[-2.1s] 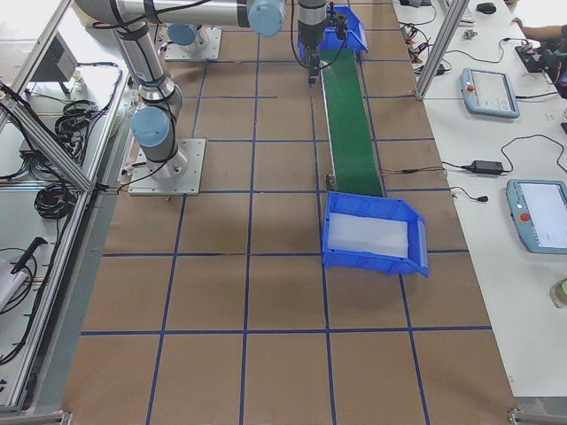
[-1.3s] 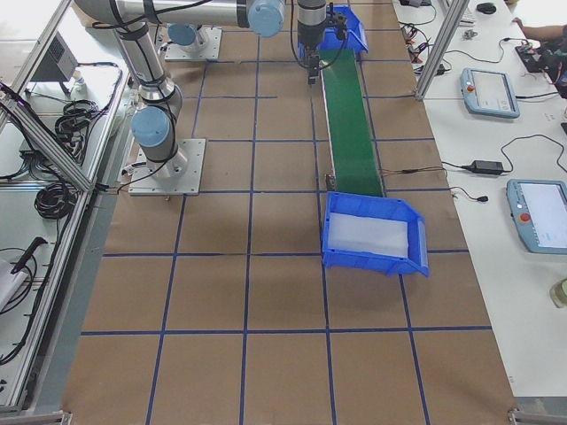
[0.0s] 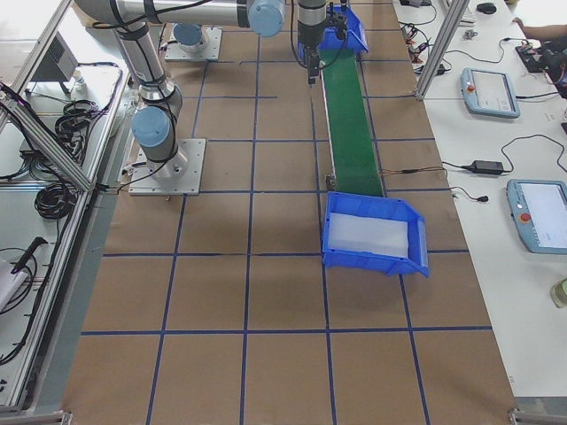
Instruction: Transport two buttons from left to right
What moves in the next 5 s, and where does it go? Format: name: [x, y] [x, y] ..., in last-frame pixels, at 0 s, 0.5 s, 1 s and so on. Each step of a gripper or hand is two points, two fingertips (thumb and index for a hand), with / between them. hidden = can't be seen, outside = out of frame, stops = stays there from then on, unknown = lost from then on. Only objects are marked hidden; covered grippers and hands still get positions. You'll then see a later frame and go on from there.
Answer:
robot's left gripper: [343, 3]/[343, 12] [346, 11]/[345, 20] [344, 19]/[343, 28] [342, 24]/[341, 32] [339, 27]/[339, 35] [338, 32]/[338, 39] [338, 33]/[338, 40] [338, 35]/[337, 40] [338, 35]/[338, 38] [336, 10]/[335, 14] outside

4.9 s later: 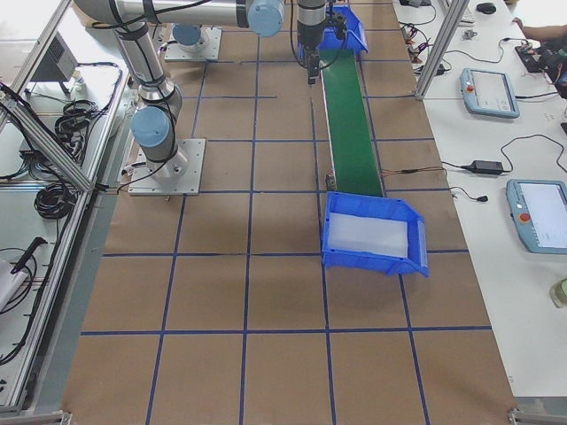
red-capped push button: hidden hidden [346, 35] [340, 55] [340, 58] [340, 60] [341, 63] [341, 65] [341, 67] stops
robot's left gripper: outside [331, 10]/[331, 13] [340, 32]/[340, 36] [340, 38]/[341, 42] [342, 33]/[343, 39] [342, 14]/[343, 23] [339, 11]/[338, 21] [340, 14]/[335, 23] [341, 19]/[336, 27] [341, 24]/[337, 30] [342, 26]/[338, 32]

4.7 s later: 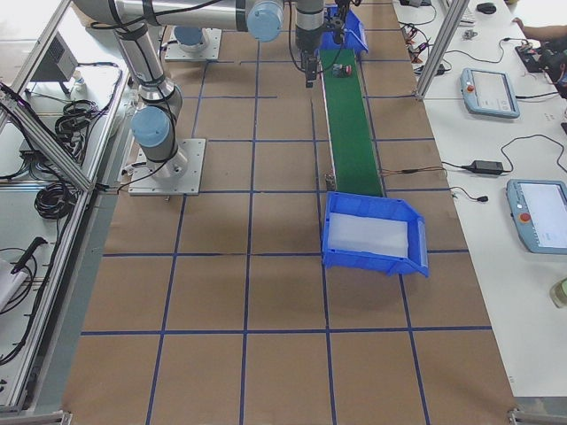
red-capped push button: [342, 70] [342, 72] [343, 74] [343, 76] [343, 78] [344, 81] [344, 83] [345, 86] [345, 88] stops
robot's right gripper: [304, 69]/[309, 87] [304, 69]/[309, 87] [304, 69]/[309, 86] [304, 68]/[309, 86] [305, 68]/[308, 86] [314, 71]/[316, 89] [327, 75]/[332, 92] [333, 74]/[338, 90] [333, 74]/[339, 89] [335, 77]/[340, 93] [336, 83]/[340, 98]

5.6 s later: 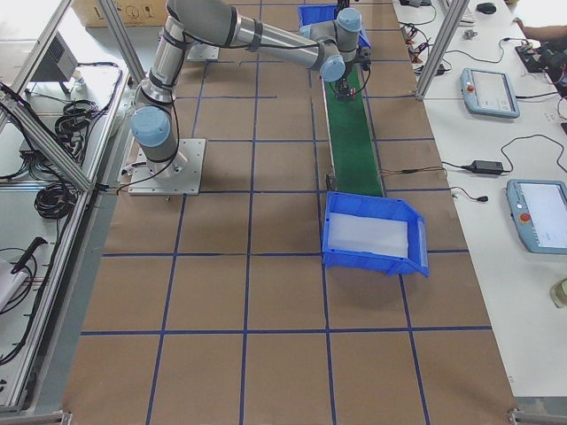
red-capped push button: [346, 94] [354, 99] [361, 107] [358, 149] [354, 192] [353, 214] [355, 221] [357, 228] [358, 232] stops
robot's right gripper: [337, 89]/[339, 98] [344, 91]/[347, 96] [353, 104]/[357, 111] [347, 151]/[350, 159] [340, 199]/[343, 208] [350, 213]/[352, 222] [352, 219]/[355, 228] [350, 225]/[352, 234] [351, 231]/[353, 239] stops

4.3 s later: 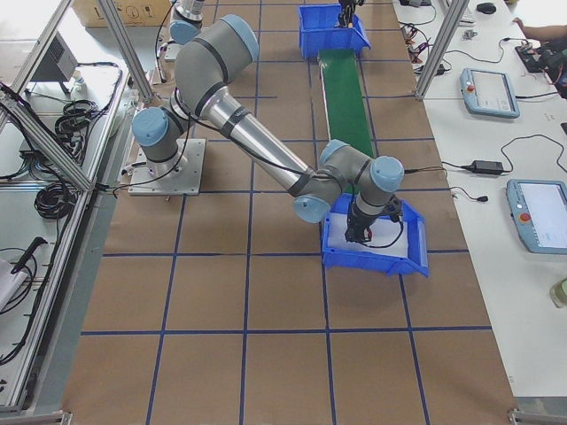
yellow-capped push button: [345, 25] [345, 25] [345, 26] [344, 19] [343, 11] [341, 20] [340, 34] [338, 47] [338, 54] [340, 60] [340, 65]
human hand: [517, 24]/[514, 19] [517, 24]/[514, 19] [517, 24]/[514, 19] [517, 24]/[514, 19] [517, 24]/[514, 19] [517, 24]/[514, 19] [517, 24]/[514, 19] [517, 24]/[514, 19] [518, 24]/[514, 19] [518, 24]/[515, 19] [520, 26]/[526, 19]
robot's left gripper: [349, 26]/[345, 31] [349, 27]/[345, 32] [349, 27]/[345, 32] [349, 27]/[345, 32] [349, 13]/[345, 18] [346, 2]/[342, 7] [346, 24]/[342, 30] [344, 47]/[339, 53] [347, 36]/[338, 48] [348, 6]/[339, 20] outside
robot's right gripper: [351, 231]/[354, 240] [351, 232]/[354, 240] [351, 231]/[354, 241] [356, 229]/[360, 239] [377, 209]/[382, 220] [392, 154]/[398, 164] [381, 97]/[388, 110] [360, 59]/[366, 75] [321, 55]/[326, 73] [311, 65]/[316, 83] [326, 74]/[332, 91]

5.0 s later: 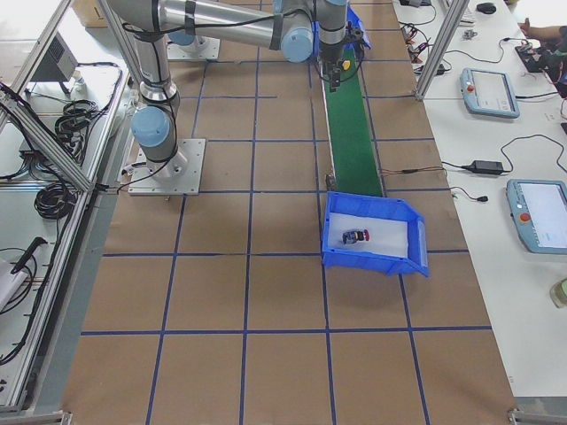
yellow-capped push button: [340, 65] [341, 67] [341, 68] [341, 71] [342, 73] [342, 75] [342, 77] [343, 79] [343, 81] stops
human hand: [520, 27]/[526, 19] [508, 21]/[509, 14] [496, 16]/[491, 10] [486, 12]/[478, 6] outside outside outside outside outside outside outside
robot's right gripper: [326, 74]/[332, 91] [334, 67]/[343, 81] [334, 64]/[343, 77] [334, 64]/[340, 79] [335, 63]/[336, 79] [336, 65]/[336, 81] [339, 67]/[336, 82] [341, 69]/[336, 84] stops

